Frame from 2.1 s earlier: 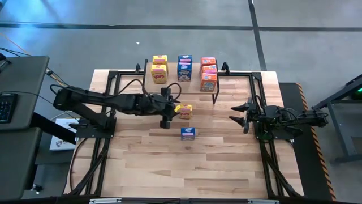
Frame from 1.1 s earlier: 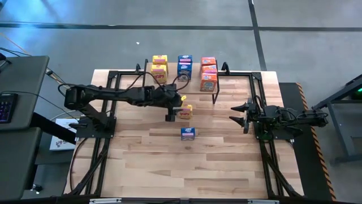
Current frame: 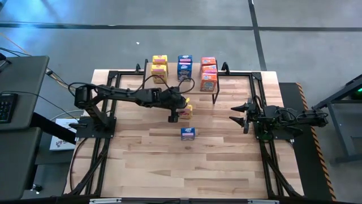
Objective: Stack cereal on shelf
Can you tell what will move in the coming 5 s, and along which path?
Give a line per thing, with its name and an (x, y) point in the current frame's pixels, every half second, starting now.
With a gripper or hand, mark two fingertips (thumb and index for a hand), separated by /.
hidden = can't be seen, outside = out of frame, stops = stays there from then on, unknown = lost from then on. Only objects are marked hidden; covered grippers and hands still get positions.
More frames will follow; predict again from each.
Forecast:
yellow cereal box: (186, 112) (186, 112) (185, 111) (183, 111) (176, 103) (168, 94) (160, 85) (159, 82) stops
robot's left gripper: (185, 102)/(184, 112) (184, 102)/(184, 112) (184, 105)/(183, 112) (181, 106)/(181, 113) (173, 103)/(172, 110) (161, 93)/(161, 100) (154, 79)/(154, 87) (155, 77)/(155, 85) stops

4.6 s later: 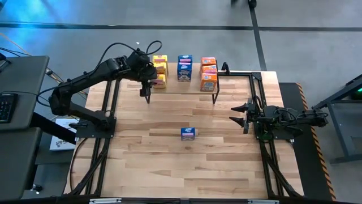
hand on the left: outside outside (262, 19)/(258, 22) (267, 58)/(262, 61) outside outside outside outside outside outside outside
hand on the right: outside outside (316, 25)/(320, 28) (325, 90)/(329, 94) outside outside outside outside outside outside outside
robot's left gripper: (156, 76)/(156, 83) (156, 76)/(156, 84) (156, 76)/(156, 83) (156, 74)/(156, 83) (155, 72)/(156, 82) (153, 68)/(154, 79) (153, 70)/(154, 81) (158, 85)/(159, 97) (161, 96)/(161, 108) (166, 106)/(166, 117) (167, 111)/(168, 122)

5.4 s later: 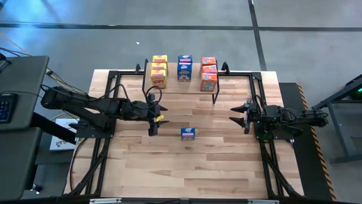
robot's left gripper: (168, 110)/(169, 121) (168, 110)/(169, 121) (168, 110)/(169, 120) (169, 107)/(170, 118) (163, 102)/(164, 113) (158, 100)/(160, 111) stops
robot's right gripper: (229, 117)/(230, 109) (230, 122)/(229, 114) (231, 124)/(229, 115) (232, 120)/(230, 113) (229, 118)/(226, 109) (223, 118)/(221, 108) (218, 118)/(217, 109) (218, 117)/(217, 108) (218, 118)/(217, 109) (210, 121)/(210, 110) (194, 137)/(193, 125)

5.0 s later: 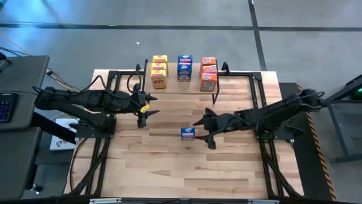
blue cereal box: (188, 134) (188, 134) (188, 134) (188, 134) (188, 134) (188, 134) (186, 132) (182, 119) (181, 100) (182, 88) (183, 83)
robot's right gripper: (194, 137)/(193, 125) (189, 137)/(190, 126) (189, 137)/(189, 127) (189, 136)/(190, 126) (190, 135)/(190, 128) (189, 135)/(190, 128) (189, 135)/(189, 128) (183, 122)/(184, 115) (182, 96)/(183, 89) (186, 82)/(187, 75) (185, 83)/(186, 76)

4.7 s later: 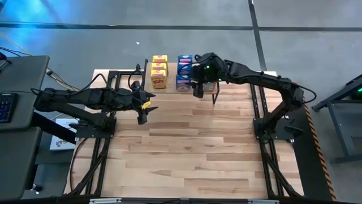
robot's right gripper: (185, 83)/(187, 76) (186, 82)/(187, 75) (186, 81)/(187, 75) (186, 82)/(187, 75) (186, 82)/(187, 75) (185, 81)/(187, 74) (185, 82)/(187, 75) (185, 83)/(187, 73) (187, 80)/(189, 71) (187, 87)/(189, 77) (185, 96)/(189, 86)

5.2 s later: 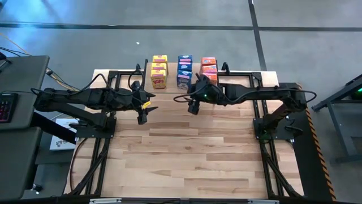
robot's right gripper: (184, 97)/(188, 87) (183, 96)/(188, 87) (183, 93)/(188, 85) (183, 96)/(187, 87) (186, 107)/(188, 96) (211, 113)/(213, 101) (225, 118)/(226, 107) (224, 120)/(225, 110) (223, 118)/(225, 109) (225, 109)/(229, 102) (224, 112)/(227, 104)

